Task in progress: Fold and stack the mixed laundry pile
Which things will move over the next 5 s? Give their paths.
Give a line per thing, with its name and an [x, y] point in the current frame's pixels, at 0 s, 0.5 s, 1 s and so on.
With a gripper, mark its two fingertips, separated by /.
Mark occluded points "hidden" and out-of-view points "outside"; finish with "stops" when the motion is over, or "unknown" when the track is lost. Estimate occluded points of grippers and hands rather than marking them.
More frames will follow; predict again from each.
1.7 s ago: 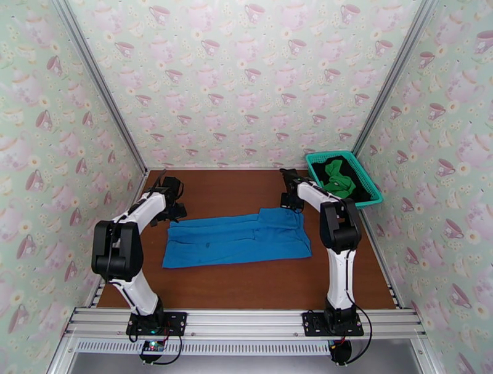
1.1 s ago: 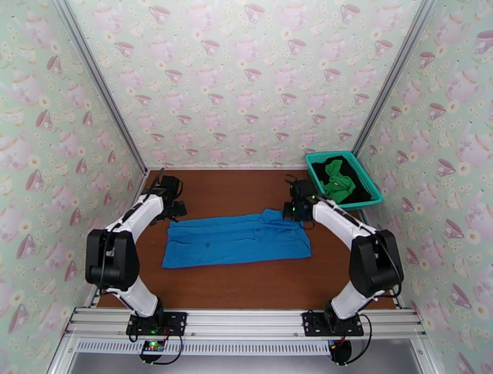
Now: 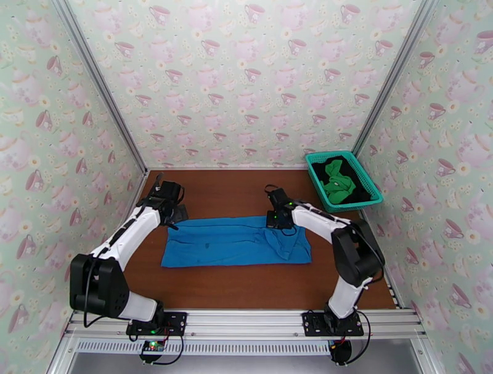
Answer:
blue t-shirt: [236, 242] [234, 243] [236, 243] [237, 231] [237, 220] [237, 220] [237, 220] [235, 222] [234, 223] [231, 225] [245, 215]
left gripper: [174, 222]/[171, 225] [171, 222]/[168, 225] [172, 223]/[169, 225] [177, 229]/[175, 231] [182, 235]/[179, 238] [185, 233]/[174, 243] [188, 235]/[177, 244] [184, 235]/[181, 238] [183, 235]/[181, 238] [179, 238]/[177, 240] [206, 210]/[203, 211]
right gripper: [273, 226]/[278, 229] [263, 247]/[266, 249] [288, 238]/[291, 239] [288, 211]/[291, 213] [280, 192]/[283, 195] [233, 227]/[239, 235] [196, 258]/[204, 267] [193, 272]/[198, 275] [193, 270]/[196, 273] [192, 277]/[195, 279] [229, 246]/[232, 248]

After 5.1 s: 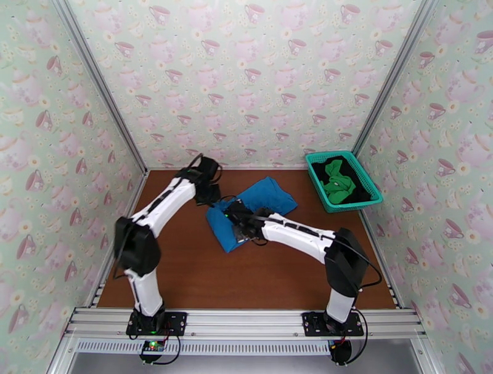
blue t-shirt: [249, 212] [250, 212] [250, 212] [250, 212] [251, 210] [251, 211] [251, 214] [250, 223] [250, 231] [250, 231] [247, 236]
left gripper: [215, 202]/[213, 203] [232, 199]/[230, 201] [226, 201]/[218, 206] [220, 214]/[208, 219] [221, 219]/[212, 223] [221, 220]/[215, 223] [222, 217]/[218, 219] [225, 207]/[222, 209] [228, 197]/[225, 199] [219, 202]/[213, 204] [225, 201]/[222, 203]
right gripper: [241, 235]/[244, 238] [251, 232]/[254, 234] [246, 226]/[251, 230] [236, 221]/[242, 226] [246, 211]/[252, 214] [269, 198]/[273, 201] [281, 199]/[284, 203] [273, 221]/[278, 226] [266, 242]/[273, 249] [258, 209]/[263, 213] [259, 217]/[263, 219]

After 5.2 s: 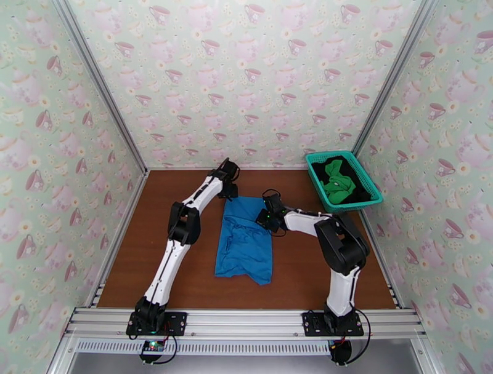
blue t-shirt: [246, 239] [246, 239] [246, 239] [246, 239] [246, 239] [246, 239] [246, 239] [246, 239] [246, 239] [246, 234] [246, 216]
left gripper: [230, 198]/[226, 199] [228, 207]/[225, 208] [229, 218]/[225, 220] [229, 231]/[225, 237] [226, 259]/[222, 266] [224, 273]/[220, 280] [225, 273]/[221, 279] [225, 273]/[222, 278] [223, 273]/[222, 275] [223, 266]/[222, 269] [225, 225]/[223, 227]
right gripper: [263, 224]/[267, 226] [261, 222]/[264, 224] [262, 224]/[265, 226] [265, 235]/[270, 239] [266, 248]/[272, 254] [266, 258]/[272, 264] [267, 267]/[272, 272] [268, 276]/[273, 281] [267, 277]/[270, 279] [269, 266]/[271, 269] [271, 225]/[273, 227]

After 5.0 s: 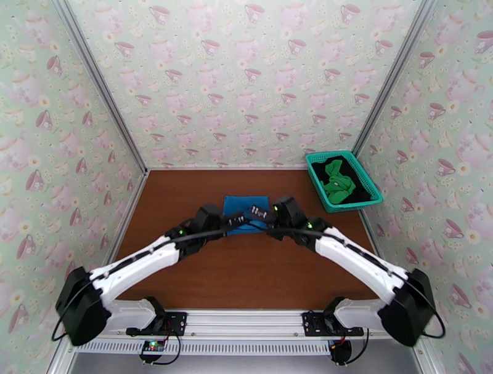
blue t-shirt: [246, 216] [247, 214] [247, 209] [247, 209] [247, 209] [246, 195] [245, 183] stops
left gripper: [225, 225]/[223, 227] [229, 202]/[227, 205] [230, 196]/[228, 199] [225, 182]/[220, 185] [233, 209]/[226, 217] [234, 197]/[229, 203] [235, 187]/[231, 192] [232, 181]/[227, 188] [229, 171]/[221, 177] [236, 200]/[230, 207] [240, 207]/[235, 213]
right gripper: [271, 225]/[273, 227] [264, 205]/[266, 207] [260, 199]/[263, 201] [271, 185]/[277, 192] [251, 214]/[257, 221] [251, 199]/[255, 205] [250, 187]/[254, 192] [257, 178]/[262, 185] [294, 156]/[301, 163] [321, 176]/[330, 184] [327, 180]/[336, 187]

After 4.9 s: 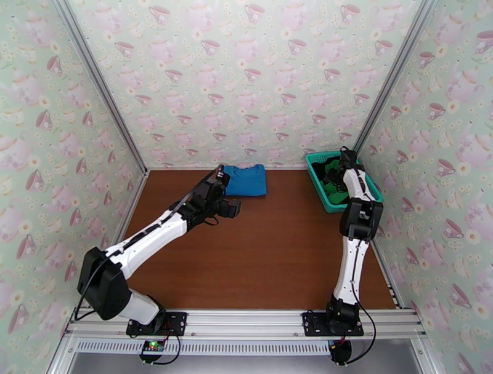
green garment: [337, 182] [337, 182] [333, 170] [326, 148] [274, 169] [210, 200] [183, 231] [202, 240] stops
left gripper: [239, 206]/[233, 212] [245, 210]/[239, 216] [244, 209]/[238, 216] [238, 207]/[232, 214] [208, 210]/[205, 217] [173, 215]/[172, 220] [159, 224]/[158, 229] [174, 228]/[171, 235] [176, 223]/[168, 234] stops
right gripper: [326, 179]/[336, 188] [331, 181]/[336, 185] [329, 163]/[332, 166] [324, 132]/[326, 135] [276, 149]/[277, 153] [216, 179]/[218, 182] [198, 210]/[199, 213] [228, 227]/[230, 231] [232, 237]/[235, 244] [228, 242]/[231, 253] [224, 240]/[228, 251]

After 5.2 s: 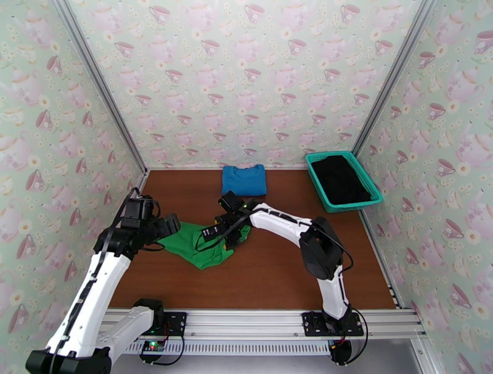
green garment: [203, 242] [203, 242] [213, 232] [223, 233] [233, 234] [239, 235] [238, 233] [235, 227] stops
left gripper: [176, 222]/[166, 234] [176, 223]/[167, 235] [181, 232]/[173, 242] [191, 230]/[181, 238] [201, 229]/[190, 235] [206, 231]/[197, 234] [206, 229]/[203, 230] [209, 214]/[204, 215] [208, 220]/[196, 223] [192, 229]/[181, 236] [195, 229]/[184, 236]
right gripper: [222, 239]/[226, 249] [227, 242]/[230, 245] [253, 225]/[255, 229] [263, 225]/[265, 228] [274, 225]/[276, 228] [280, 225]/[282, 228] stops

